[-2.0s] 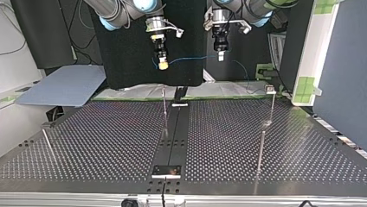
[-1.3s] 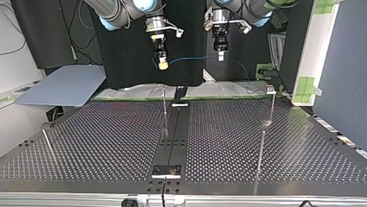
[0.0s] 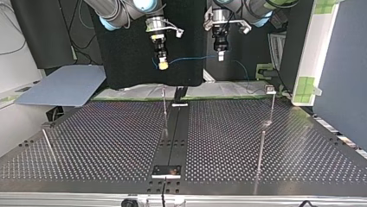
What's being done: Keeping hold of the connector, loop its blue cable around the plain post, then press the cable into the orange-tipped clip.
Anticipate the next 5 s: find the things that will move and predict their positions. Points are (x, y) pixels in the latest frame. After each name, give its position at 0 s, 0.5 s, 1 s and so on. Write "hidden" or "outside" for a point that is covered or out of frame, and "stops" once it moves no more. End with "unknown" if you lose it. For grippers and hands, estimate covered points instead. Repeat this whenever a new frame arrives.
robot's left gripper: (221, 60) (221, 60) (221, 60) (221, 60) (221, 60) (221, 60) (221, 60) (221, 60) (214, 60) (215, 54) (211, 67)
robot's right gripper: (164, 66) (164, 66) (164, 66) (164, 66) (164, 66) (164, 66) (164, 66) (164, 66) (161, 59) (161, 50) (164, 59)

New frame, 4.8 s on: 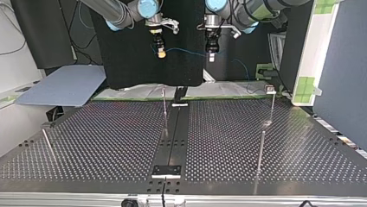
blue cable with connector: (209, 57) (214, 72) (219, 84) (224, 97) (231, 110) (245, 127) (255, 142) (256, 149) (254, 151) (250, 152) (245, 148)
robot's left gripper: (212, 61) (212, 78) (223, 91) (240, 102) (262, 115) (311, 141) (326, 161) (317, 156) (301, 149) (277, 145) (272, 143)
robot's right gripper: (162, 53) (166, 68) (163, 87) (163, 103) (155, 117) (153, 122) (163, 133) (169, 146) (174, 146) (176, 137) (180, 122)

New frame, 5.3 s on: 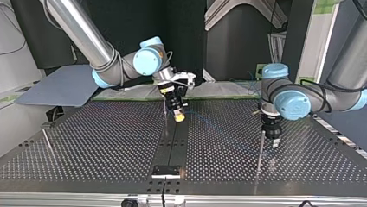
blue cable with connector: (244, 146) (241, 138) (240, 132) (236, 128) (233, 128) (230, 125) (228, 123) (227, 121) (228, 120) (232, 116) (236, 116)
robot's left gripper: (272, 142) (265, 138) (264, 137) (263, 136) stops
robot's right gripper: (180, 115) (182, 93) (178, 85) (168, 83) (160, 79) (156, 70) (155, 56) (156, 52) (155, 48) (154, 54) (152, 66)

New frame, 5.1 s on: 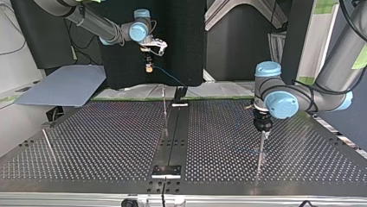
robot's left gripper: (263, 134) (262, 133) (268, 131) (275, 130) (277, 135) (276, 131) (274, 129) (269, 122) (288, 127) (306, 135) (281, 137)
robot's right gripper: (151, 68) (144, 72) (136, 80) (135, 83) (139, 74) (141, 69) stops

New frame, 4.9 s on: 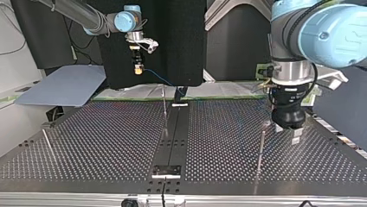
robot's left gripper: (288, 136) (263, 138) (260, 126) (263, 124) (269, 124) (273, 123) (266, 122) (237, 119) (230, 124) (231, 132) (237, 135)

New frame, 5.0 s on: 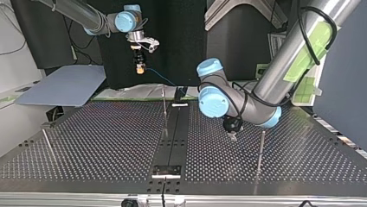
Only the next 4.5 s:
robot's left gripper: (237, 135) (239, 135) (243, 137) (242, 131) (242, 126) (239, 121) (238, 116) (224, 108) (207, 101) (196, 91)

